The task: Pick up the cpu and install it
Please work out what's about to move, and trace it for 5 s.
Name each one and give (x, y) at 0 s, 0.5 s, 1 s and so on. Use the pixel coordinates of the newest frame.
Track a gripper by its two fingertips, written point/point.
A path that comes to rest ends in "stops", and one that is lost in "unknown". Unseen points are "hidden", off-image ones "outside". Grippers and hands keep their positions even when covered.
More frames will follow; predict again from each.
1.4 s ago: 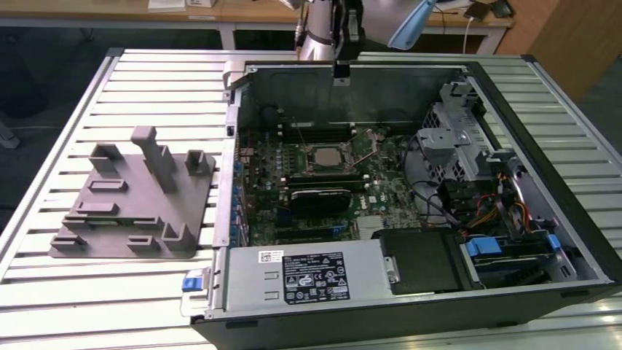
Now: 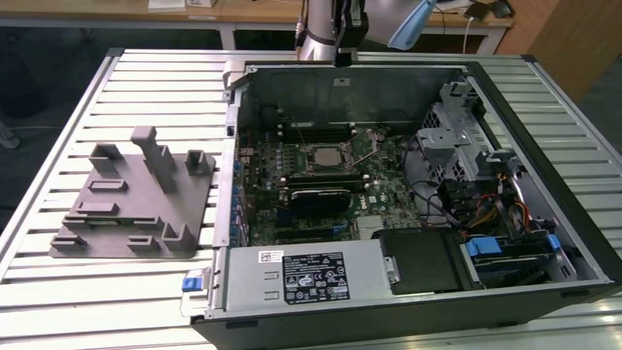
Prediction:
gripper: (341, 71)/(341, 71) (341, 71)/(341, 71) (341, 71)/(341, 71) (340, 81)/(340, 81) (340, 81)/(340, 81) (339, 82)/(339, 82) (339, 83)/(339, 83) (339, 86)/(339, 85) (339, 88)/(339, 88) (338, 91)/(338, 91) (338, 93)/(338, 93)

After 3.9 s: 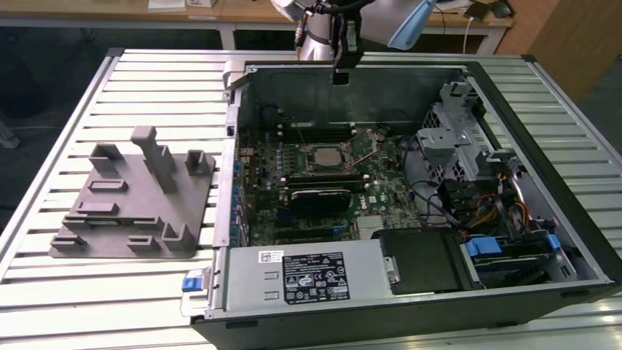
gripper: (339, 88)/(339, 87) (338, 91)/(338, 90) (338, 93)/(338, 93) (338, 95)/(338, 95) (337, 98)/(337, 98) (336, 102)/(336, 102) (336, 107)/(336, 106) (335, 111)/(335, 111) (334, 115)/(334, 115) (334, 119)/(334, 119) (333, 123)/(333, 123)

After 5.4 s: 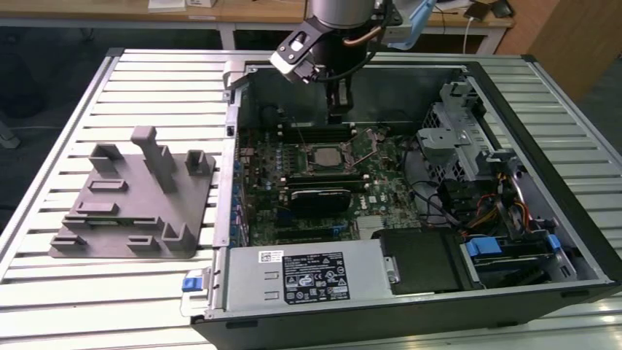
gripper: (333, 126)/(333, 126) (332, 129)/(332, 128) (332, 131)/(332, 131) (332, 131)/(332, 131) (332, 132)/(332, 131) (332, 132)/(332, 131) (335, 132)/(335, 131) (343, 131)/(343, 131) (351, 131)/(351, 131) (360, 131)/(360, 131) (367, 132)/(367, 132)

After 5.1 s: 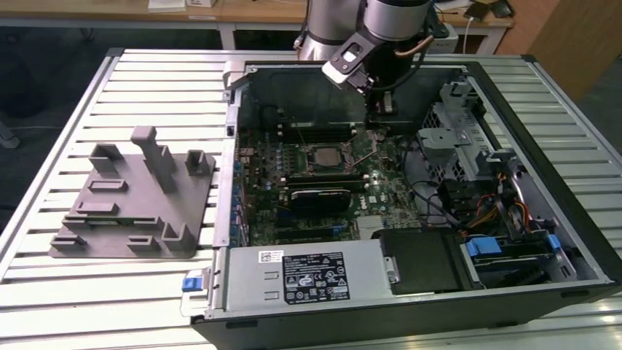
gripper: (369, 132)/(369, 132) (373, 133)/(373, 133) (375, 135)/(375, 135) (380, 137)/(380, 136) (384, 138)/(384, 138) (385, 141)/(385, 141) (385, 144)/(385, 144) stops

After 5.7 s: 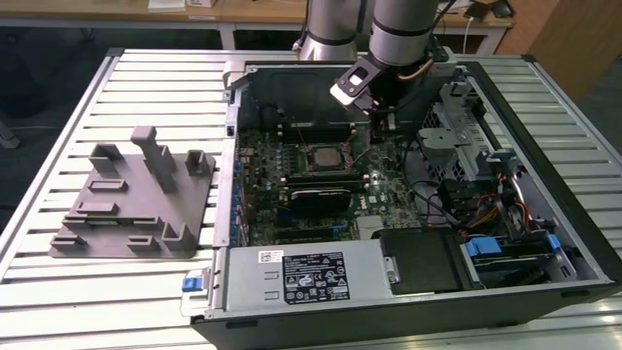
metal CPU socket retention plate: (360, 148) (355, 147) (351, 146) (347, 146) stops
gripper: (373, 146)/(373, 145) (367, 146)/(367, 145) (359, 146)/(359, 145) (352, 145)/(352, 145) (350, 145)/(350, 145) (348, 146)/(348, 146) stops

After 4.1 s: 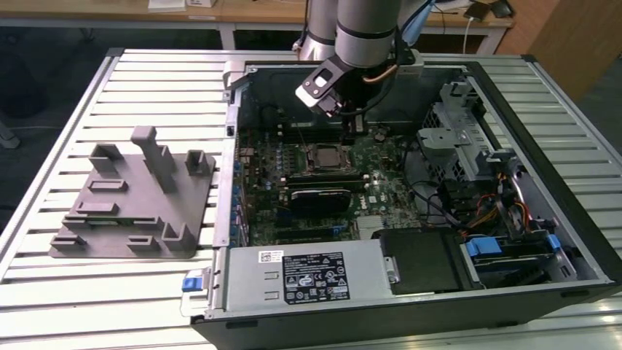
gripper: (346, 147)/(346, 147) (345, 147)/(345, 147) (344, 147)/(344, 147) (344, 147)/(344, 147) (342, 148)/(342, 147) (340, 148)/(340, 147) (338, 148)/(338, 147) (336, 148)/(336, 148) (334, 148)/(334, 148) stops

